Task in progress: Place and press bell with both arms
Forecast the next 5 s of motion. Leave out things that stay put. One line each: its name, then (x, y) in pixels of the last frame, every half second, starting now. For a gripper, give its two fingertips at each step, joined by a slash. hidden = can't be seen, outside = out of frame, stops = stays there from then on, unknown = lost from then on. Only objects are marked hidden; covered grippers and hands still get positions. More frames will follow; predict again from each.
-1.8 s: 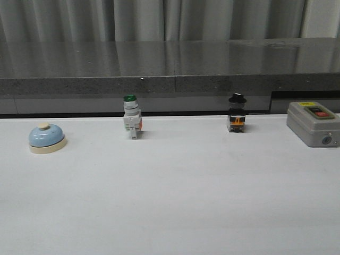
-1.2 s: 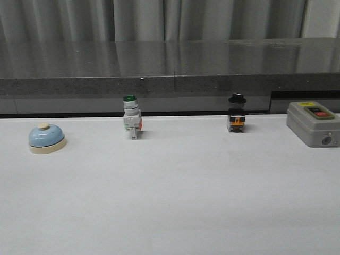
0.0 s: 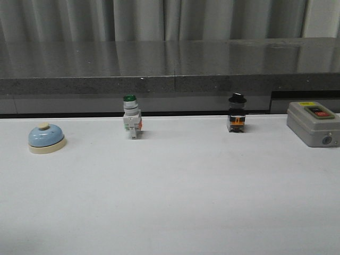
blue bell with cream base: (47, 139) (47, 139) (47, 139) (47, 139) (47, 139) (46, 130) (52, 117) (103, 94) (185, 145) (190, 168) (191, 170)
robot's left gripper: outside outside (25, 97)/(59, 95) (31, 124)/(62, 124) (35, 141)/(65, 142) (39, 140)/(62, 140) (32, 113)/(55, 113) (90, 92)/(113, 95) (175, 137)/(201, 146) (182, 162)/(207, 173) (179, 169)/(211, 183)

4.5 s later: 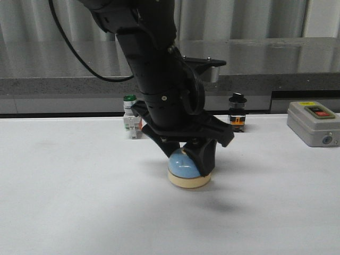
robot's left gripper: (182, 162)/(207, 173) (179, 169)/(211, 183) (179, 132)/(220, 145) (85, 57)/(124, 56) outside outside outside outside outside outside outside

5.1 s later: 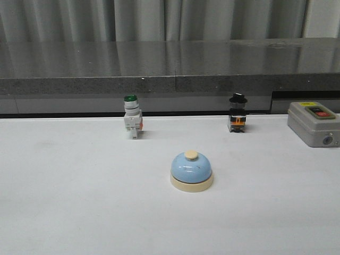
robot's right gripper: outside outside outside outside outside outside (276, 96)/(276, 96) (200, 134)/(200, 134) (188, 148)/(188, 148) (193, 158)/(193, 158) (203, 120)/(203, 120)

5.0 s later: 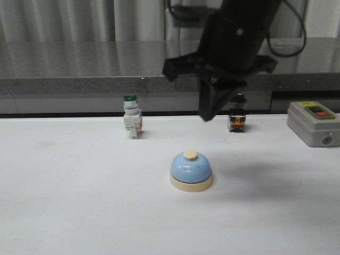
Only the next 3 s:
robot's right gripper: (203, 120)/(203, 120) (279, 24)/(279, 24) outside outside outside outside outside

